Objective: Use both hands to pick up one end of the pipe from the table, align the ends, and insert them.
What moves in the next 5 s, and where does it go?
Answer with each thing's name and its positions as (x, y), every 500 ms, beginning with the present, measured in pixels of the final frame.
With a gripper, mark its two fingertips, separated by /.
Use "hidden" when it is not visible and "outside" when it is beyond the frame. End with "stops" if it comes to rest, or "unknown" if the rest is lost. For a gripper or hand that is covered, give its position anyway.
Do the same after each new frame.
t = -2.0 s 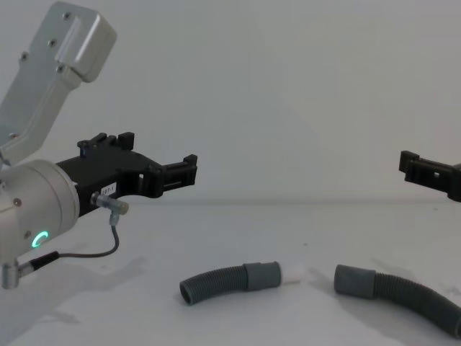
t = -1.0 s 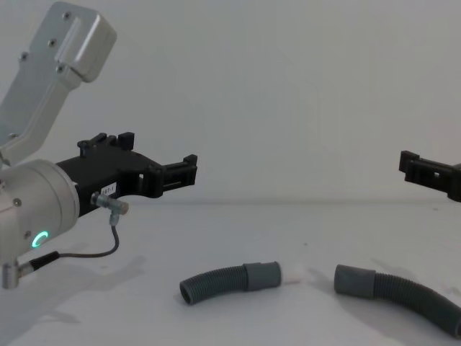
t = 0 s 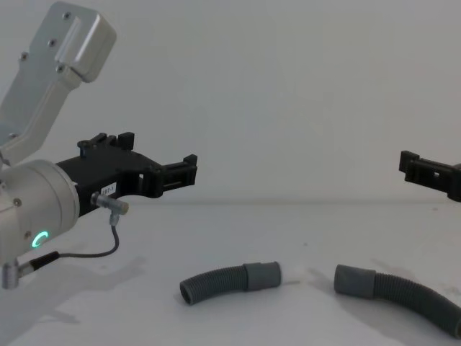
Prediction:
robot's left gripper: (135, 138)/(195, 161) (135, 138)/(195, 161) (139, 137)/(199, 161) (167, 138)/(221, 161) (201, 150)/(246, 174) (225, 183)/(259, 209) (230, 207)/(259, 238) (227, 222)/(254, 256) (229, 235)/(257, 270) (235, 245)/(264, 278) (241, 249)/(270, 282)
robot's right gripper: (407, 161)/outside (407, 161)/outside (404, 162)/outside (382, 171)/(435, 155) (370, 200)/(411, 180) (375, 217)/(412, 195) (381, 227)/(417, 204) (373, 243)/(408, 219) (369, 261)/(403, 235) (378, 286)/(407, 257) (382, 297)/(409, 267)

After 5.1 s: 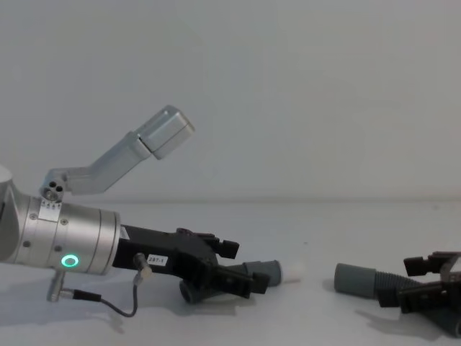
gray corrugated pipe with open socket: (403, 294) (403, 294) (403, 294) (403, 294) (403, 294) (403, 294) (402, 294) (401, 292) (401, 292) (402, 288) (403, 282)
robot's left gripper: (242, 250)/(271, 283) (243, 254)/(271, 289) (240, 258)/(267, 295) (239, 259)/(265, 298) (239, 260)/(264, 299) (238, 260)/(264, 299) (238, 260)/(264, 299) (239, 260)/(264, 299) (244, 267)/(260, 291) (246, 272)/(255, 285) (246, 271)/(255, 285)
robot's right gripper: (382, 298)/(408, 268) (383, 301)/(409, 272) (381, 303)/(407, 275) (380, 305)/(406, 277) (380, 302)/(407, 277) (380, 296)/(403, 276) (387, 289)/(397, 280) (389, 287)/(397, 281) stops

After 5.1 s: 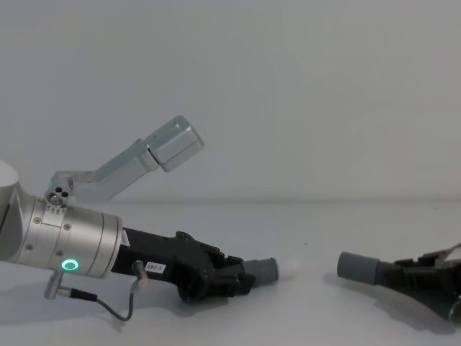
gray corrugated pipe with white connector: (238, 276) (238, 243) (241, 200) (249, 163) (255, 137) (251, 155) (246, 173) (244, 177) stops
gray corrugated pipe with open socket: (403, 281) (413, 244) (414, 216) (415, 203) (417, 188) (420, 166) (408, 171) (394, 183) (392, 177) (384, 178) (380, 174)
robot's left gripper: (246, 269)/(255, 283) (244, 237)/(253, 252) (247, 192)/(255, 210) (255, 149)/(262, 170) (263, 116)/(269, 139) (257, 143)/(262, 166) (252, 159)/(256, 183) (251, 164)/(255, 187) stops
robot's right gripper: (391, 279)/(399, 273) (403, 236)/(410, 228) (402, 216)/(409, 205) (400, 219)/(405, 207) (404, 190)/(410, 177) (409, 168)/(414, 154) (394, 176)/(398, 161) (378, 189)/(381, 174) (377, 181)/(380, 166) (369, 181)/(372, 166) (363, 178)/(366, 163)

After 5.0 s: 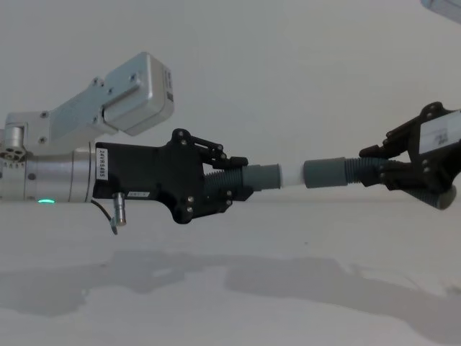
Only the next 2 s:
gray corrugated pipe with open socket: (380, 174) (377, 175) (373, 172) (371, 170) (371, 169)
robot's right gripper: (363, 178)/(366, 163) (361, 179)/(364, 164) (356, 175)/(360, 160) (355, 171)/(358, 157) (355, 171)/(358, 156)

